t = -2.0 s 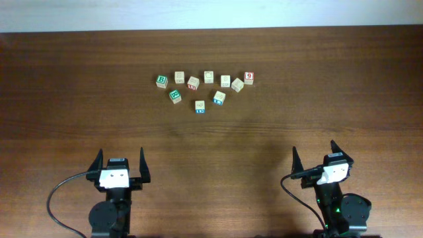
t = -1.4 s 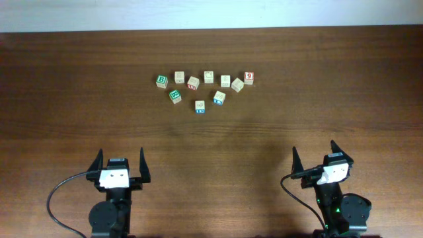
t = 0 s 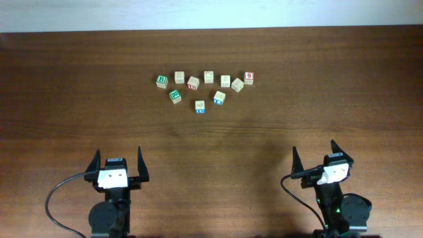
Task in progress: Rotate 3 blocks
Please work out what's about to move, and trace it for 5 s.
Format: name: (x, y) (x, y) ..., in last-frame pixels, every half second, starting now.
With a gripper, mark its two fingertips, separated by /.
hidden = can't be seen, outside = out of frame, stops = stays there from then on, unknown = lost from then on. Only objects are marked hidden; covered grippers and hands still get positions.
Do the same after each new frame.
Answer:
blue-sided wooden block one: (219, 98) (219, 98) (219, 98) (219, 98) (219, 98) hidden (235, 124) (239, 126) stops
blue-sided wooden block two: (200, 106) (200, 106) (200, 106) (200, 106) (200, 106) (200, 106) (200, 106) (200, 106) (200, 106) (223, 126) (227, 128)
robot's left gripper: (100, 150)/(138, 148) (92, 121)/(133, 123) (117, 86)/(153, 96) (115, 105)/(150, 101) (113, 110)/(147, 104) stops
robot's right gripper: (295, 148)/(329, 142) (299, 141)/(334, 132) (289, 85)/(316, 84) (233, 80)/(259, 82) (215, 85)/(237, 90) (214, 98)/(224, 100) (233, 131)/(245, 130) (206, 92)/(228, 90) (190, 103)/(204, 101) (218, 125)/(227, 124) (216, 101)/(232, 100)

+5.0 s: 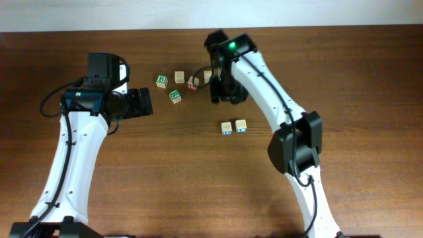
blue-sided wooden block one: (241, 126) hidden hidden hidden hidden (241, 126) (241, 126) (241, 126) (240, 126) (227, 129) (227, 129)
blue-sided wooden block two: (227, 128) (227, 128) (227, 128) (227, 128) (227, 128) (229, 128) (229, 128) (229, 128) (229, 128) (217, 129) (217, 129)
green and red letter block: (175, 97) hidden hidden hidden hidden (214, 128) (214, 128) (214, 128) (214, 128) (208, 128) (208, 128)
robot's left gripper: (113, 110)/(147, 104) (113, 110)/(147, 104) (113, 110)/(147, 104) (113, 110)/(147, 104) (113, 110)/(147, 104) (113, 110)/(147, 104) (113, 110)/(147, 104) (160, 105)/(169, 102) (183, 111)/(186, 110) (187, 112)/(190, 111) (159, 101)/(164, 99)
robot's right gripper: (216, 101)/(232, 100) (162, 103)/(180, 93) (167, 101)/(175, 96) (159, 97)/(176, 88) (172, 106)/(179, 102) (208, 133)/(222, 129) (232, 78)/(250, 77) (263, 115)/(277, 116) (246, 122)/(257, 123) (234, 128)/(244, 129) (224, 110)/(231, 110)

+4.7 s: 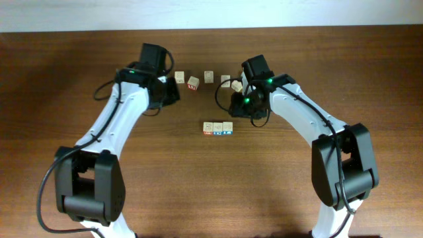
robot's left gripper: (169, 100)/(173, 98) (159, 101)/(164, 100) (158, 102)/(164, 100) (158, 102)/(164, 100) (179, 103)/(179, 103) (164, 104)/(164, 104) (147, 101)/(147, 101) (147, 77)/(147, 77) (182, 104)/(182, 104) (193, 126)/(193, 126) (203, 129)/(203, 129)
robot's right gripper: (230, 113)/(242, 113) (220, 111)/(225, 111) (221, 118)/(227, 117) (218, 119)/(226, 118) (253, 93)/(258, 93) (204, 113)/(207, 112) (204, 121)/(206, 121) (204, 91)/(208, 90) (243, 102)/(244, 102) (243, 127)/(243, 127) (239, 128)/(240, 128)

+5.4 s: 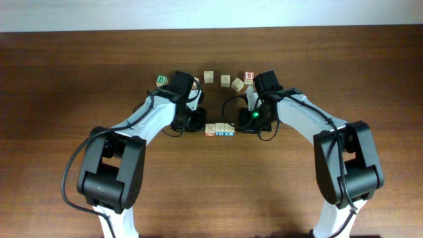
blue-sided wooden block one: (229, 130) (229, 130) (229, 130) (229, 129) (226, 127) (219, 125) (210, 122) (207, 121) (210, 122) stops
blue-sided wooden block two: (219, 130) (219, 130) (219, 130) (219, 129) (216, 127) (210, 126) (206, 125) (207, 126) (211, 126) stops
robot's left gripper: (202, 127)/(202, 127) (204, 127)/(204, 127) (204, 128)/(204, 128) (204, 128)/(204, 128) (203, 128)/(203, 128) (197, 127)/(197, 127) (195, 128)/(195, 128) (201, 129)/(201, 129) (205, 130)/(205, 130) (193, 114)/(193, 114) (131, 66)/(168, 68)
robot's right gripper: (237, 128)/(238, 128) (236, 126)/(236, 126) (236, 129)/(236, 130) (235, 130)/(235, 130) (233, 128)/(233, 128) (226, 126)/(226, 126) (218, 122)/(218, 122) (208, 124)/(208, 124) (218, 120)/(220, 120) (243, 106)/(247, 107) (303, 109)/(342, 101)

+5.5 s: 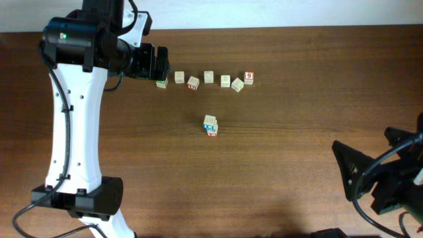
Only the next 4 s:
robot's left gripper: (131, 66)/(168, 69) (131, 66)/(168, 69) (131, 66)/(168, 69) (131, 66)/(168, 69) (131, 68)/(168, 70) (123, 72)/(162, 83) (115, 139)/(151, 144) (111, 147)/(147, 151) (111, 147)/(147, 151)
robot's right gripper: (341, 159)/(387, 144) (306, 125)/(347, 115) (292, 148)/(326, 142) stops

